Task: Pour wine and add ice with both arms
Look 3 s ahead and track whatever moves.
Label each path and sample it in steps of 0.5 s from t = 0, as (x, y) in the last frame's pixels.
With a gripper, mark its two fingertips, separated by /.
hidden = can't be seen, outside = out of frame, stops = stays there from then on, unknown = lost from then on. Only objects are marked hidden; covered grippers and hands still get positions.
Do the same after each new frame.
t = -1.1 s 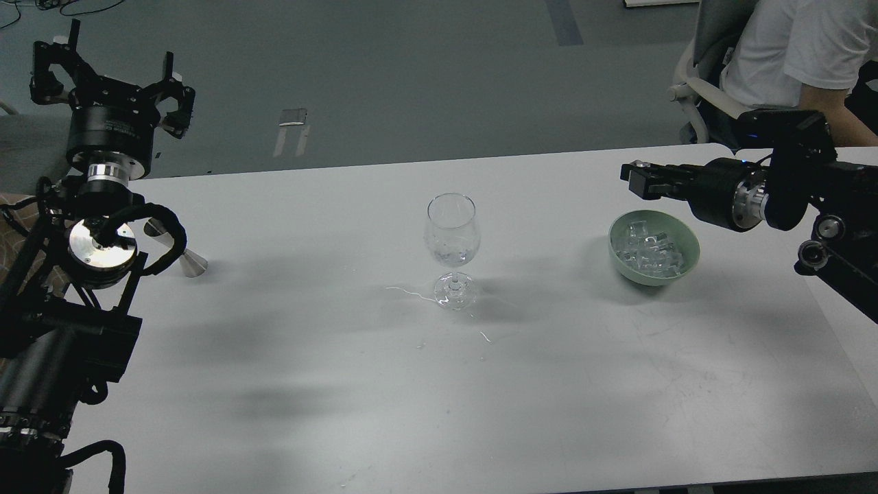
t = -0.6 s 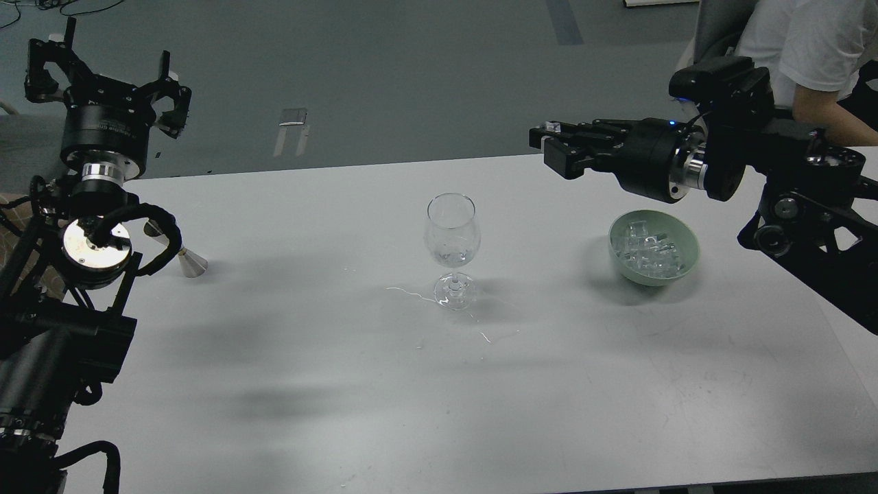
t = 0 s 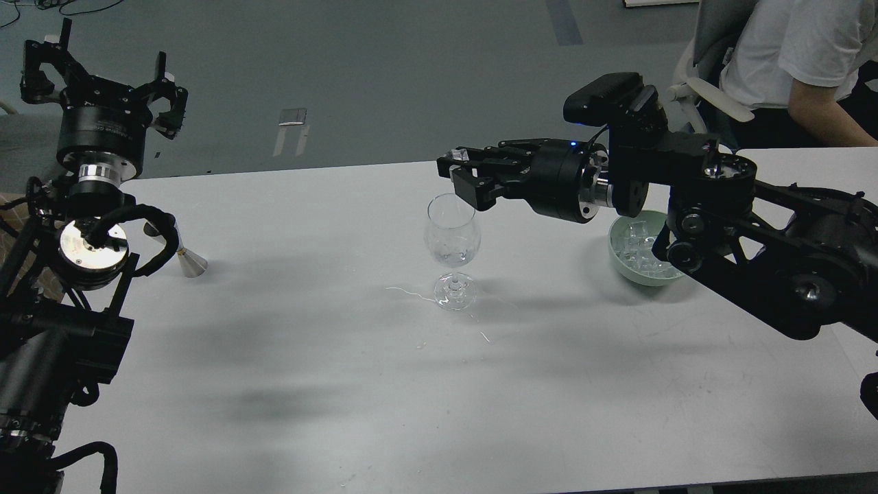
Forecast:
clear ice cube: (460, 155) (447, 169) (445, 191) (450, 242) (451, 252) stops
robot's left gripper: (69, 26)/(155, 54) (64, 24)/(151, 53) (62, 23)/(150, 52) (62, 23)/(149, 52) (60, 20)/(148, 50) (83, 22)/(165, 60) (119, 31)/(195, 67)
robot's right gripper: (441, 171)/(455, 163) (426, 187)/(440, 179) (426, 193)/(446, 182) (422, 193)/(454, 175) (459, 8)/(508, 19) outside outside

